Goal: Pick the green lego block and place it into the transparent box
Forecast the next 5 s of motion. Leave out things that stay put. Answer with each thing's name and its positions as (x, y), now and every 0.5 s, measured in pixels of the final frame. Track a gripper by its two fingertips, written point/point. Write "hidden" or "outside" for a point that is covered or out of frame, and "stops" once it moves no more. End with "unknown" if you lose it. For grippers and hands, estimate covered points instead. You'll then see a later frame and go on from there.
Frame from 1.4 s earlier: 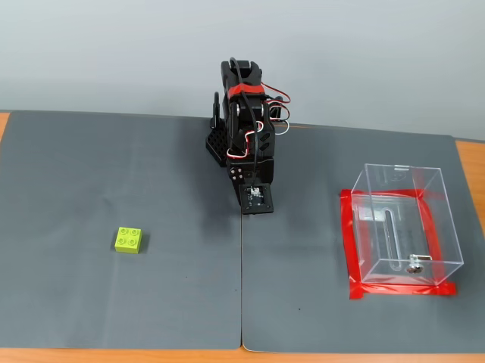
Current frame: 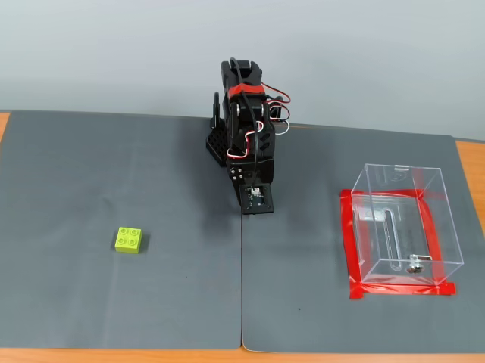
gripper: (250, 214)/(250, 214) (250, 214)/(250, 214) (250, 214)/(250, 214) (250, 214)/(250, 214) (250, 214)/(250, 214) (251, 210)/(251, 210) (229, 216)/(228, 216) (178, 213)/(178, 213) (147, 214)/(146, 213) (138, 227)/(109, 217) (145, 239)/(107, 228)

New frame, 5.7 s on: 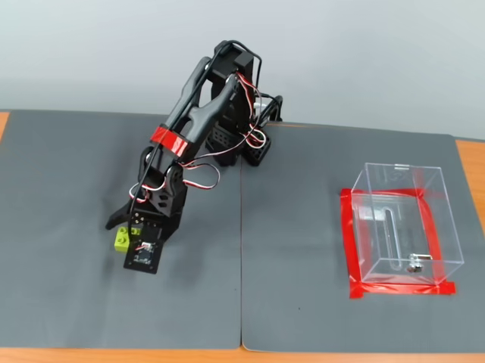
green lego block: (128, 240) (128, 240) (128, 240) (129, 240) (126, 239) (131, 236) (204, 241) (286, 237) (384, 200) (399, 195) (397, 213)
gripper: (156, 247)/(120, 239) (153, 249)/(117, 241) (143, 242)/(107, 232) (143, 243)/(129, 239) (140, 243)/(127, 239) (129, 240)/(115, 233) (171, 247)/(154, 241) (303, 245)/(287, 248) (387, 197)/(379, 206) (402, 190)/(397, 200) (418, 188)/(415, 198)

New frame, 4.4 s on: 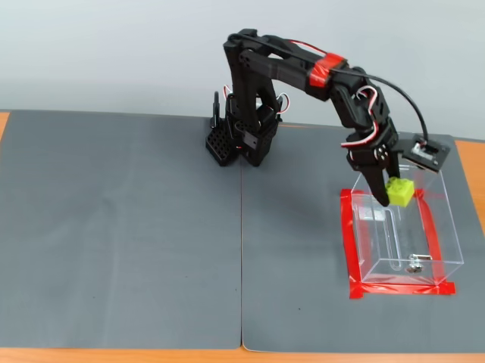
green lego block: (399, 191) (398, 209) (396, 227) (393, 234) stops
gripper: (397, 191)/(393, 200) (419, 186)/(416, 196) (416, 190)/(413, 204) (416, 189)/(414, 198) (409, 192)/(409, 193) (308, 194)/(308, 194) (263, 178)/(263, 178) (255, 196)/(255, 196) (256, 212)/(256, 212) (249, 216)/(249, 216) (249, 214)/(248, 214)

